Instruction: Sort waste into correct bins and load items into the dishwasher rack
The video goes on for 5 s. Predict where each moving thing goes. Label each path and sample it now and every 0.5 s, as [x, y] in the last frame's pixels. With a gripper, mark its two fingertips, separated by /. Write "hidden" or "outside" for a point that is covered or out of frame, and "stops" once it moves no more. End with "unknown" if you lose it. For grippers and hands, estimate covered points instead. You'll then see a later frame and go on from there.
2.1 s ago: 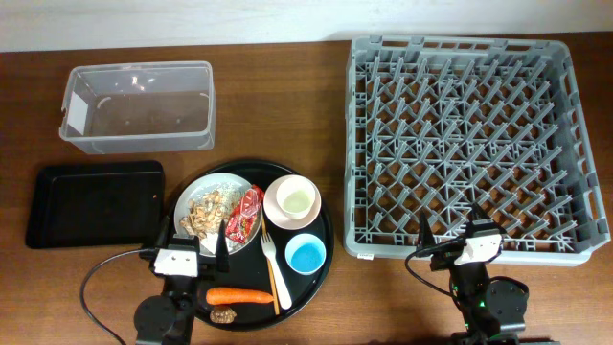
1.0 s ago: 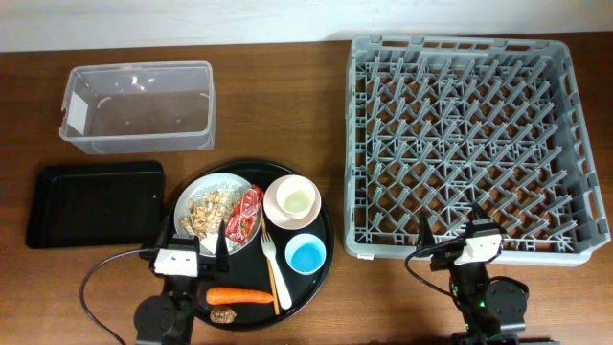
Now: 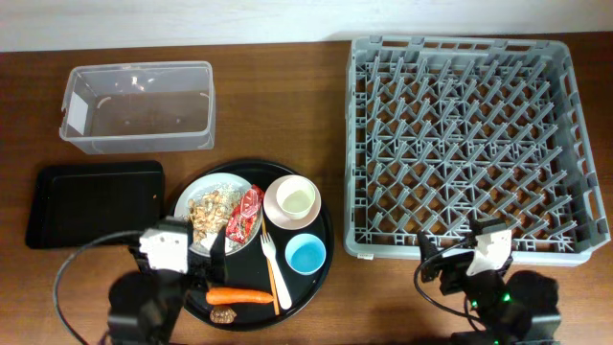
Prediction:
red snack wrapper: [244, 214] [244, 214] [244, 214] [237, 201] [199, 135] [171, 90] [177, 121] stops
robot's left gripper: [167, 220]/[221, 227] [180, 194]/[231, 200] [212, 198]/[238, 200] [230, 209]/[237, 210] [220, 158]/[220, 158] [137, 91]/[165, 87] [182, 194]/[216, 190] [206, 242]/[233, 236] [213, 249]/[229, 246] [221, 247]/[221, 247] [184, 118]/[184, 118]
robot's right gripper: [421, 233]/[470, 222] [414, 231]/[460, 226] [428, 231]/[477, 238] stops

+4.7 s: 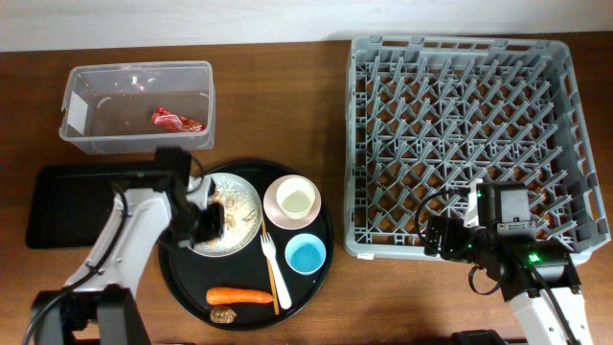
cream cup: [296, 197] [296, 197] [296, 197] [296, 197] [296, 197] [296, 197] [298, 198] [315, 160] [333, 164] [351, 180] [351, 178]
robot's left gripper: [219, 239]/[219, 239] [168, 82]/[168, 82] [158, 104]/[188, 100] [234, 165]/[276, 167] [263, 188]/[296, 195] [271, 192]/[291, 196] [285, 191]/[285, 191] [286, 139]/[286, 139] [307, 151]/[307, 151] [329, 167]/[329, 167] [330, 165]/[330, 165]
robot's right gripper: [429, 231]/[478, 238] [429, 230]/[477, 237] [429, 230]/[478, 237] [428, 230]/[476, 237] [428, 230]/[476, 237] [428, 231]/[476, 237] [428, 231]/[476, 238] [395, 197]/[436, 191] [365, 211]/[375, 169] [368, 219]/[369, 169] [367, 209]/[368, 173]

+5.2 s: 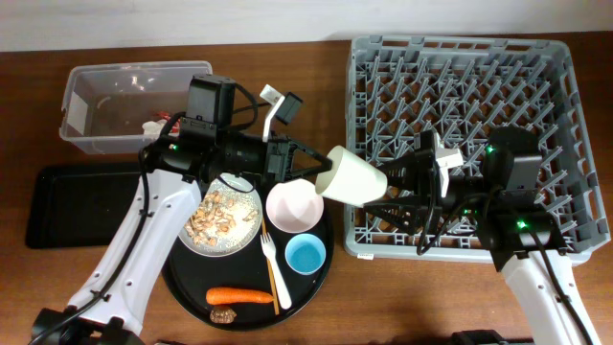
cream cup: [351, 177] [351, 173] [396, 145] [521, 151] [550, 196] [534, 201] [534, 201] [534, 201] [534, 201] hidden hidden
blue cup: [306, 254] [306, 254] [306, 254] [306, 254] [306, 254] [306, 254] [306, 254] [306, 254] [305, 259] [307, 209] [312, 166]
robot's left gripper: [331, 164]/[331, 164] [326, 161]/[332, 167] [257, 173]/[277, 174] [236, 177]/[258, 176] [236, 178]/[258, 177] [236, 179]/[258, 179] [256, 200]/[284, 203] [281, 253]/[295, 257] [287, 253]/[287, 253] [269, 154]/[269, 154] [277, 152]/[277, 152]
robot's right gripper: [367, 205]/[368, 176] [367, 202]/[369, 176] [406, 163]/[421, 158] [527, 167]/[555, 179] [540, 195]/[564, 209] [524, 175]/[568, 205] [440, 172]/[486, 180] [423, 176]/[470, 180] [424, 178]/[470, 181] [405, 184]/[441, 173] [360, 196]/[366, 157]

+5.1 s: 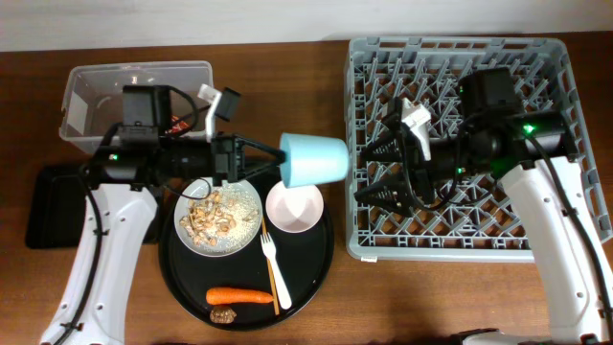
blue cup: [313, 160] [332, 172] [329, 168] [306, 140] [292, 137] [287, 132] [289, 141] [292, 145] [294, 146] [301, 148] [302, 140]
robot's left gripper: [284, 156]/[284, 156] [303, 167]/[303, 167] [301, 164]/[301, 164] [302, 162]/[303, 164] [299, 162]/[300, 164] [296, 162]/[298, 164] [289, 159]/[292, 160] [254, 135]/[277, 139] [274, 146]/[293, 141] [291, 149]/[309, 143] [309, 139]/[309, 139]
robot's right gripper: [357, 197]/[361, 156] [353, 193]/[352, 160] [353, 185]/[352, 166] [352, 183]/[352, 169] [354, 184]/[354, 171] [354, 184]/[354, 171] [355, 184]/[356, 171] [402, 174]/[429, 162] [408, 175]/[436, 165] stops

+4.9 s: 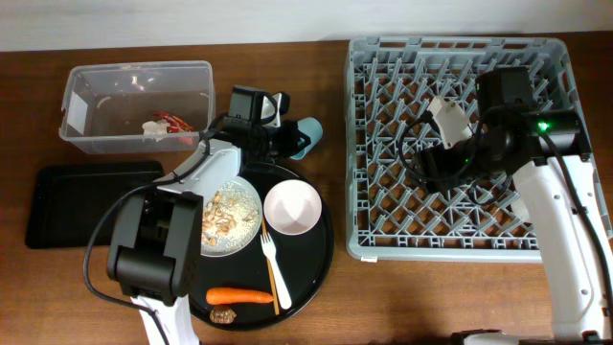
blue cup: [304, 138] [293, 156] [312, 158] [319, 164] [322, 168] [321, 170] [411, 144] [495, 152] [510, 172] stops
robot's left gripper: [310, 140]/[310, 140] [292, 151]/[292, 151] [300, 171]/[300, 171] [308, 179]/[308, 179] [308, 179]/[308, 179] [306, 166]/[310, 182] [262, 172]/[287, 184] [256, 173]/[282, 185] [255, 177]/[281, 188] [253, 177]/[279, 189] [187, 193]/[235, 188]
robot's right gripper: [408, 176]/[436, 166] [384, 180]/[409, 160] [362, 185]/[371, 151] [340, 191]/[341, 146] [334, 184]/[334, 159] [332, 185]/[333, 160] [399, 150]/[418, 142] [514, 157]/[540, 166] [505, 164]/[528, 173] [494, 159]/[539, 178] [372, 150]/[412, 142]

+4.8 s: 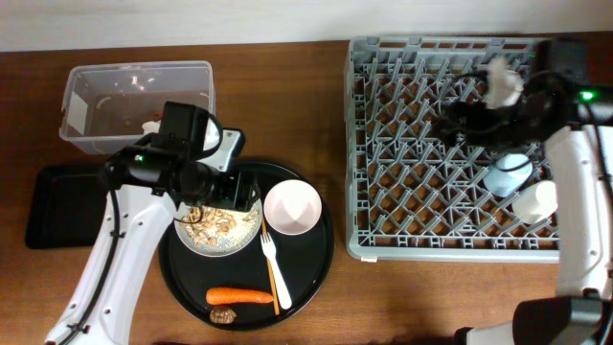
pink bowl: [292, 207] [292, 207] [292, 207] [292, 208] [291, 210] [310, 182] [410, 115] [507, 91] [480, 108] [453, 125] [443, 135]
robot's left gripper: [220, 188]/[258, 194] [170, 197]/[218, 183] stops
robot's right gripper: [431, 131]/[474, 136] [307, 190]/[338, 171] [315, 194]/[325, 189] [314, 196]/[317, 194] [315, 201]/[317, 200] [323, 195]/[323, 195] [476, 98]/[476, 98] [530, 95]/[531, 95] [494, 111]/[494, 111] [447, 135]/[469, 130] [411, 128]/[464, 131]

